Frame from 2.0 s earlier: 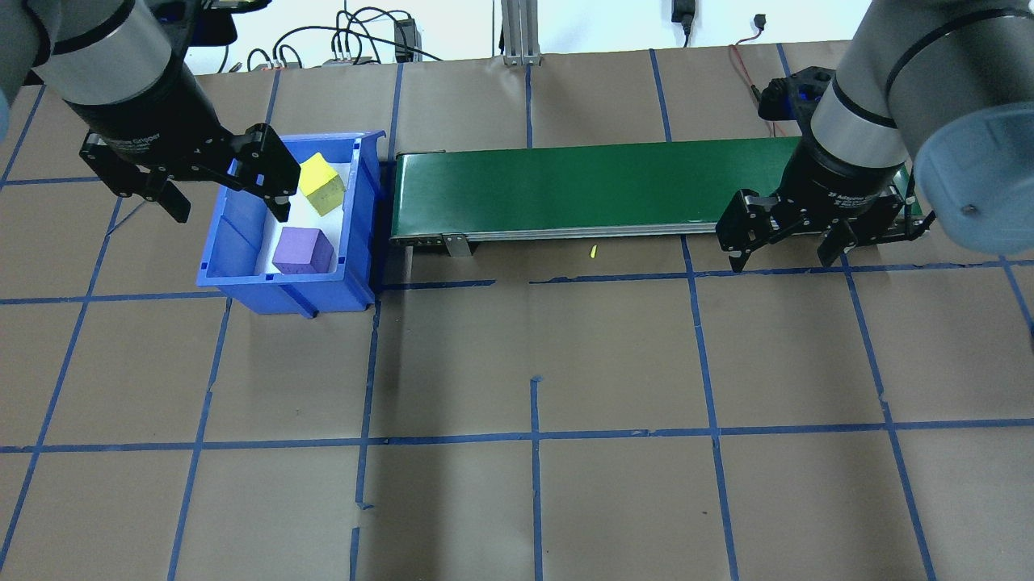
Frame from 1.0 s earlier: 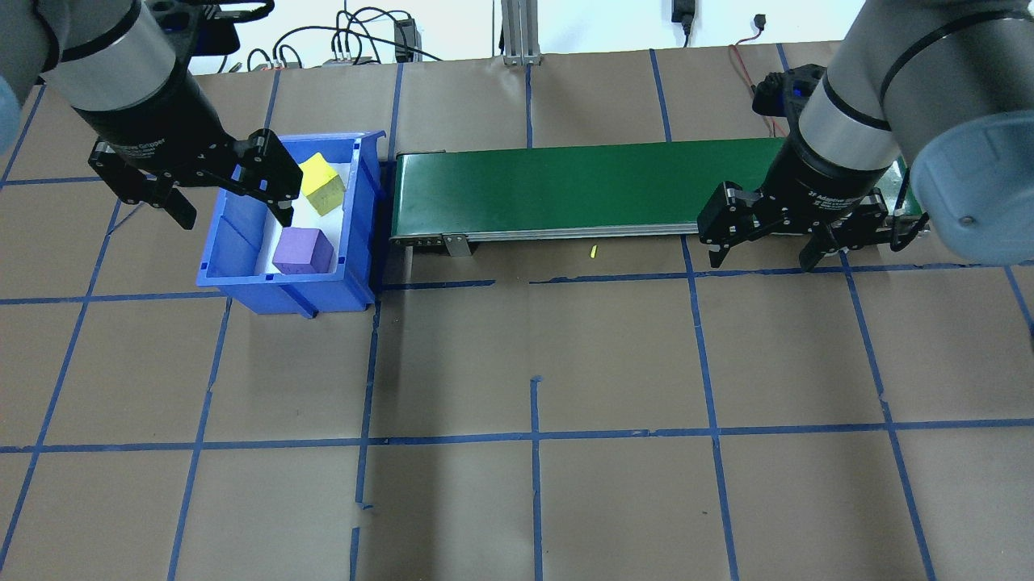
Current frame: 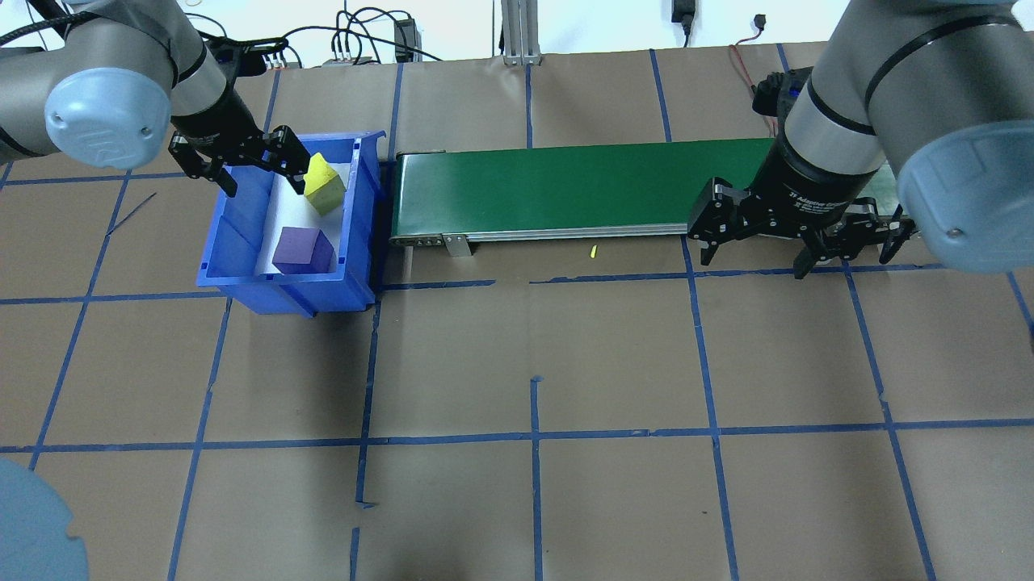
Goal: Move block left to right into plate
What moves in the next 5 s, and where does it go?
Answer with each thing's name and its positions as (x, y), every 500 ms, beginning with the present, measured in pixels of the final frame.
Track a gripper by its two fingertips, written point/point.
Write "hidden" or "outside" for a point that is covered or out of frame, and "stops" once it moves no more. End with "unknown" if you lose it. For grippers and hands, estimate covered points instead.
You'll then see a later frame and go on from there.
purple block: (302, 250) (302, 251) (301, 251) (291, 230) (301, 181) (374, 163) (427, 174) (447, 183) (467, 182) (487, 181) (509, 181)
robot's left gripper: (236, 191)/(300, 189) (250, 227)/(308, 225) (278, 252)/(312, 252) (283, 242)/(304, 243) (274, 179)/(298, 177) (356, 155)/(381, 152) (405, 172)/(453, 168) (404, 175)/(462, 172) (344, 132)/(407, 131) (283, 135)/(341, 142) (279, 149)/(326, 170)
robot's right gripper: (709, 258)/(796, 271) (705, 262)/(791, 271) (725, 265)/(812, 266) (727, 268)/(814, 269) (727, 268)/(814, 269) (728, 268)/(815, 268) (731, 269)/(818, 268) (726, 256)/(812, 255) (688, 212)/(763, 214) (645, 155)/(710, 164) (622, 141)/(680, 156)

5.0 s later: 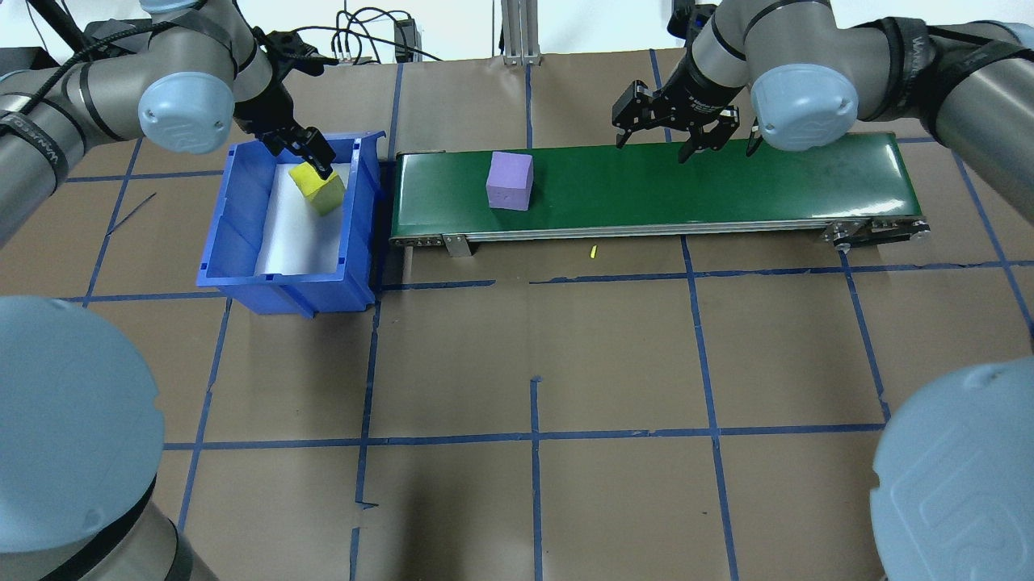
purple block: (511, 181) (532, 179) (552, 179) (573, 178) (595, 177) (616, 176) (636, 176) (659, 174) (802, 165) hidden hidden
yellow block: (320, 184) (320, 184) (317, 182) (297, 166) (311, 166) (371, 177) (401, 173) (412, 169) (419, 178) (439, 179) (461, 177)
robot's left gripper: (280, 151)/(326, 172) (293, 161)/(329, 189) (306, 174)/(322, 188) (282, 156)/(305, 166) (290, 156)/(320, 161) (351, 173)/(383, 173) (385, 168)/(416, 165) (392, 165)/(428, 162) (384, 173)/(440, 170) (373, 152)/(434, 149) (278, 143)/(352, 136)
robot's right gripper: (622, 141)/(680, 156) (618, 141)/(676, 155) (617, 138)/(673, 154) (610, 139)/(666, 158) (609, 143)/(664, 162) (608, 147)/(662, 166) (608, 155)/(658, 172) (643, 170)/(659, 172) (767, 158)/(783, 154) (1004, 213)/(1021, 203) outside

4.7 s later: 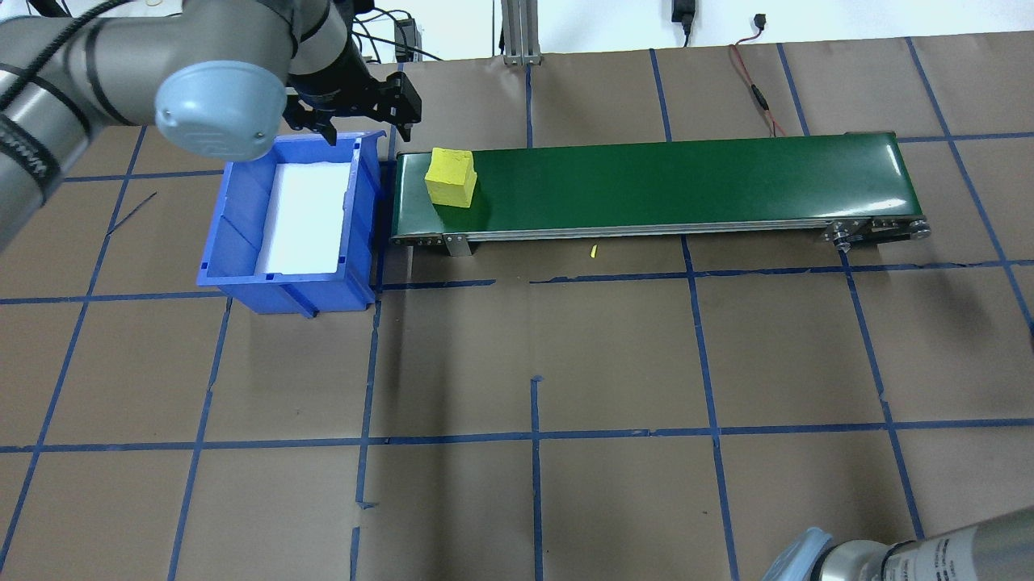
yellow block: (451, 178) (470, 176) (491, 176) (512, 175) (534, 174) (557, 173) (578, 172) (600, 171) (622, 169) (645, 169) (667, 168)
robot's left gripper: (341, 140)/(408, 137) (229, 166)/(309, 156) (196, 206)/(285, 201) (193, 206)/(282, 207) (188, 198)/(277, 199) stops
robot's right gripper: outside outside outside outside (878, 209)/(936, 205) (766, 165)/(827, 172) (684, 148)/(739, 169) (674, 138)/(728, 161) (670, 146)/(723, 168) (664, 153)/(717, 174) (663, 154)/(716, 174)

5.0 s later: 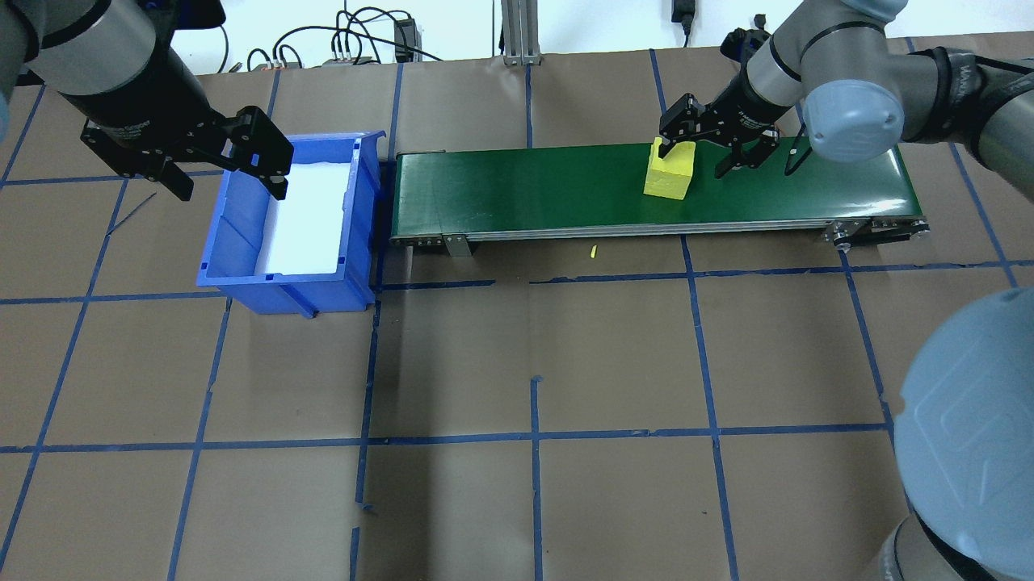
yellow block: (669, 168) (692, 169) (733, 161) (888, 166) hidden hidden hidden hidden hidden hidden hidden
robot's right gripper: (663, 153)/(716, 173) (672, 167)/(704, 177) (716, 170)/(730, 169) (859, 161)/(874, 154) outside outside outside outside outside (905, 245)/(972, 232) (778, 207)/(857, 199)

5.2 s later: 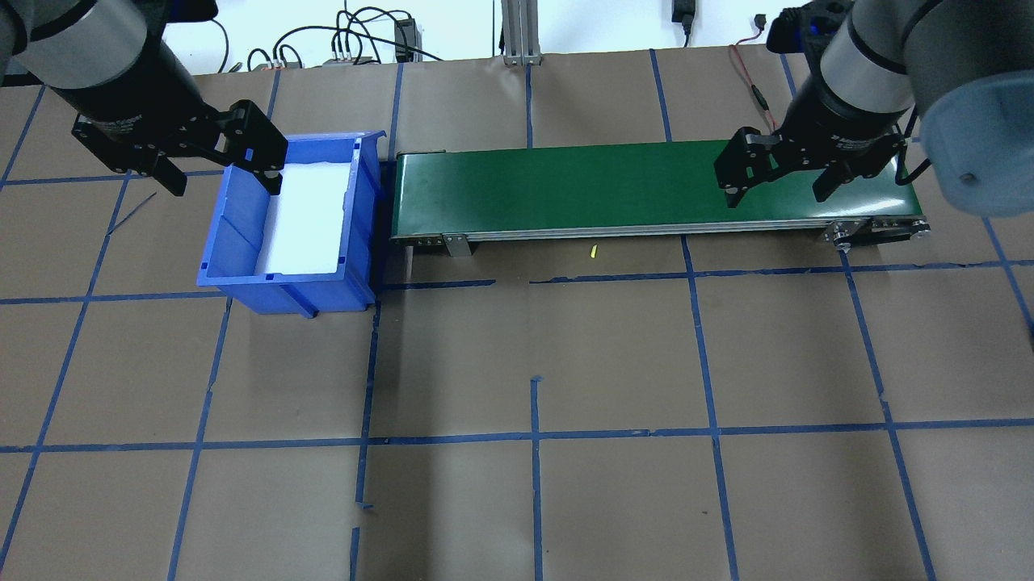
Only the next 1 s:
robot's right gripper: (737, 201)/(819, 196) (684, 220)/(768, 221) (692, 222)/(775, 225)

